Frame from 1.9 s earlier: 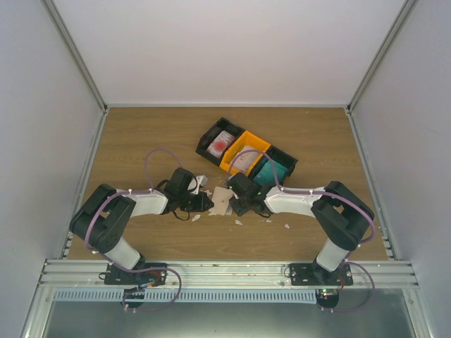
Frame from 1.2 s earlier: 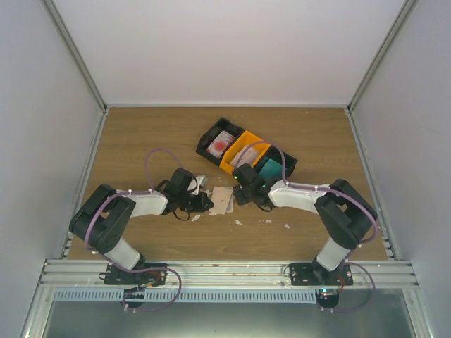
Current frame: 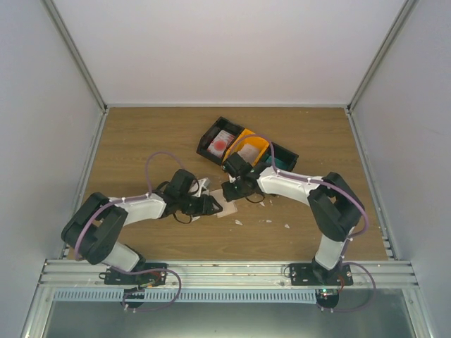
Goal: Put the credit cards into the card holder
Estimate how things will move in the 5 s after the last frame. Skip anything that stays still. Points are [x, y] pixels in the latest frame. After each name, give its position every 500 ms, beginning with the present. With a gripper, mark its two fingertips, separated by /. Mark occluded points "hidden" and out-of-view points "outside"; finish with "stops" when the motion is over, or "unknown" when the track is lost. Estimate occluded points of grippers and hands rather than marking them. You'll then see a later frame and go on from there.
robot's right gripper: [225, 195]/[236, 192] [230, 192]/[236, 190] [231, 193]/[236, 191] [233, 192]/[234, 192] [227, 195]/[227, 195] [225, 200]/[226, 199] stops

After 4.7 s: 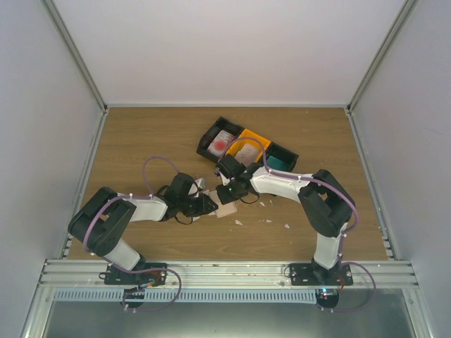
robot's right gripper: [222, 198]/[223, 198] [222, 199]/[223, 199] [223, 200]/[224, 200] [223, 201]/[226, 201] [223, 193]/[228, 192] [226, 199]/[231, 198] [225, 200]/[231, 199] [230, 200]/[235, 199] [229, 203]/[234, 203] stops

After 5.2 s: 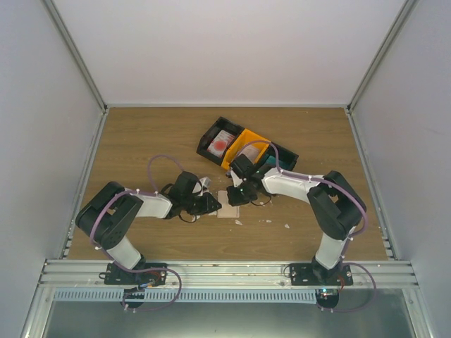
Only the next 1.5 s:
robot's left gripper: [218, 208]/[221, 207] [216, 207]/[221, 206] [191, 170]/[212, 172] [132, 156]/[160, 159]
robot's right gripper: [230, 203]/[231, 203] [230, 200]/[234, 199] [258, 162]/[281, 160] [322, 161]/[353, 168]

